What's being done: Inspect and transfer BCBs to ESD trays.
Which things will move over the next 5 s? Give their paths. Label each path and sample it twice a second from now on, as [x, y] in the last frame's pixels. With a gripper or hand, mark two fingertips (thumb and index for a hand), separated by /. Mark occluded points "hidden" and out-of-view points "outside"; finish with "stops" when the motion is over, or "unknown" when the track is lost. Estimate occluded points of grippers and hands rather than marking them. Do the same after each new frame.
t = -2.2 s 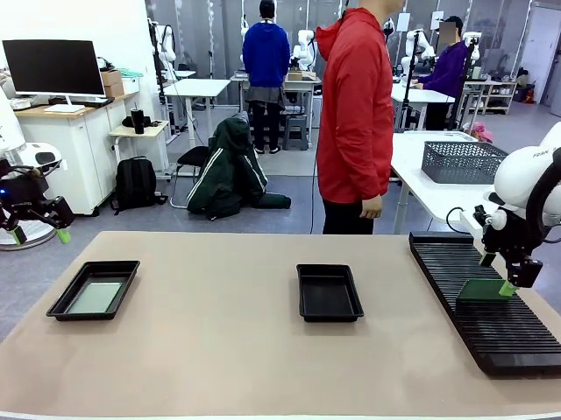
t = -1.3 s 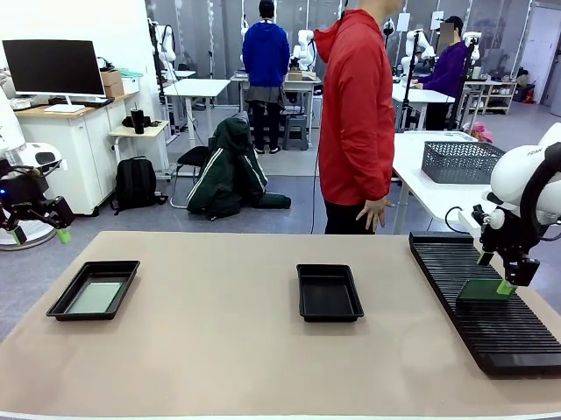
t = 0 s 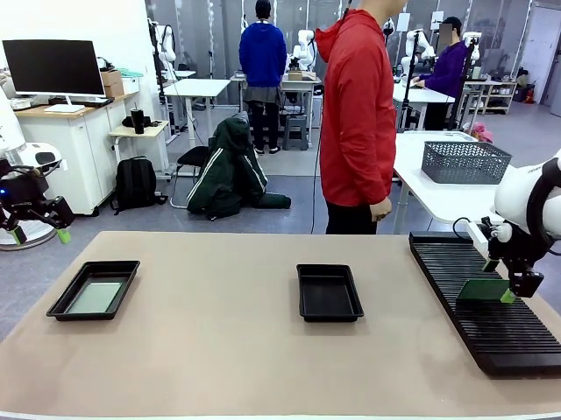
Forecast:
green circuit board: [486, 290] [486, 290] [486, 290] [486, 290] [486, 289] [486, 289] [486, 288] [490, 279] [512, 243] [552, 181] [559, 151]
robot's right gripper: [489, 274]/[504, 301] [488, 279]/[501, 301] [489, 282]/[499, 299] [488, 284]/[496, 298] [492, 287]/[497, 296] [494, 290]/[496, 293] [495, 290]/[496, 291] [498, 283]/[498, 284] [521, 248]/[521, 249] outside outside

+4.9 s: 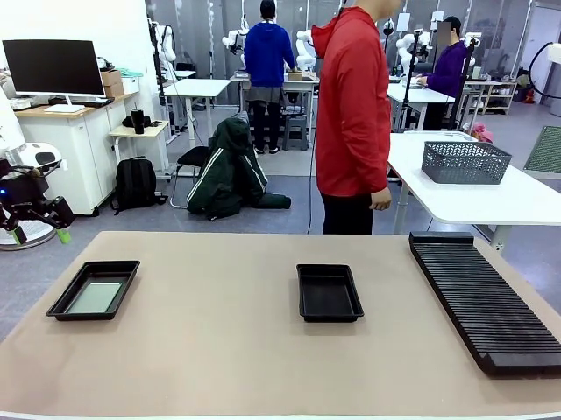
green circuit board: [559, 150] [559, 154] [559, 155] [545, 157] [497, 171] [437, 197] [389, 218] [357, 239] [335, 261] [326, 276] [323, 281]
robot's right gripper: outside outside outside [557, 164]/[558, 165] [505, 178]/[505, 178] [444, 204]/[444, 204] [390, 224]/[389, 223] [354, 246]/[354, 246] [333, 268]/[332, 268] [323, 281]/[323, 281] [319, 287]/[318, 287]

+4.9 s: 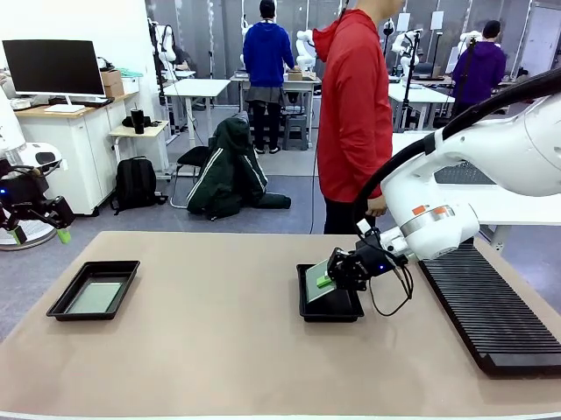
green circuit board: [323, 280] [323, 283] [323, 286] [323, 290] [325, 290] [326, 291] [326, 298] stops
robot's right gripper: [319, 286]/[319, 285] [317, 292]/[317, 291] [319, 293]/[317, 290] [325, 294]/[315, 284] [332, 293]/[313, 278] [343, 292]/[312, 278] [360, 281]/[323, 271] [378, 273]/[339, 266] [381, 267]/[343, 260] stops

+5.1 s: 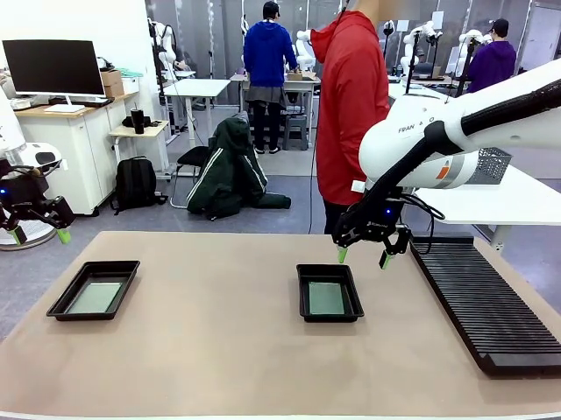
robot's left gripper: [64, 244]/[24, 244] [64, 244]/[24, 244] [77, 241]/[37, 241] [132, 235]/[90, 236] [201, 247]/[160, 252] [250, 268]/[211, 275] [289, 270]/[250, 274] [318, 279]/[280, 280] [326, 289]/[289, 287] [325, 294]/[292, 292] [320, 295]/[294, 293]
robot's right gripper: [381, 267]/[342, 261] [381, 267]/[342, 261] [389, 270]/[351, 261] [416, 275]/[383, 256] [433, 278]/[406, 257] [443, 276]/[417, 256] [447, 280]/[421, 260] stops

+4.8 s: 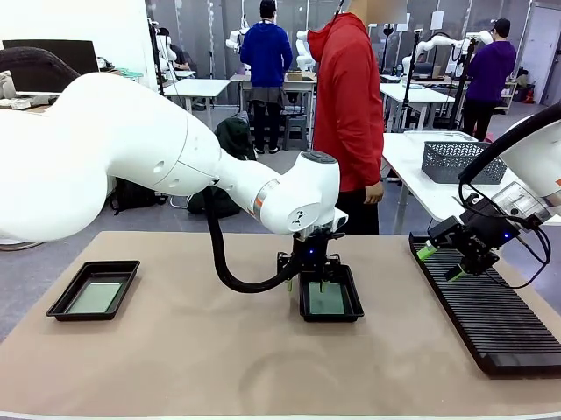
green circuit board: [326, 298] [326, 298] [326, 298] [326, 298] [325, 298] [324, 297] [323, 296] [318, 290] [313, 283] [281, 280] [230, 279]
black ESD tray: [329, 292] [329, 292] [329, 292] [329, 292] [327, 292] [326, 292] [325, 291] [317, 284] [309, 277] [276, 274] [226, 274]
robot's left gripper: [322, 294]/[293, 292] [315, 293]/[293, 292] [307, 295]/[293, 294] [303, 295]/[297, 295] [301, 295]/[300, 295] [301, 294]/[300, 294] [303, 292]/[301, 292] [297, 281]/[296, 281] [290, 279]/[289, 279] [264, 276]/[263, 276] [198, 277]/[197, 277]

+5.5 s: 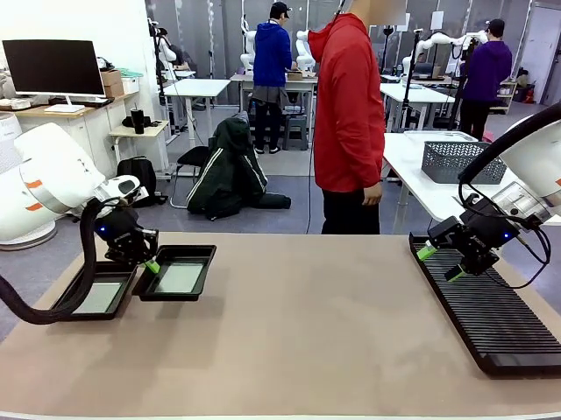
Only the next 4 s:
green circuit board: [179, 278] [174, 284] [170, 291] [172, 294] stops
black ESD tray: [176, 273] [172, 279] [167, 285] [169, 290] stops
human hand: [380, 199]/[375, 204] [380, 199]/[374, 204] [379, 199]/[373, 205] [382, 203]/[376, 208] [384, 207]/[379, 213] [387, 211]/[381, 217] stops
robot's left gripper: [156, 274]/[155, 275] [149, 280]/[148, 280] [148, 286]/[147, 286] [149, 291]/[148, 291] [151, 291]/[150, 291] [159, 288]/[146, 292] [163, 276]/[136, 284] [161, 260]/[130, 267] [152, 263]/[116, 263]

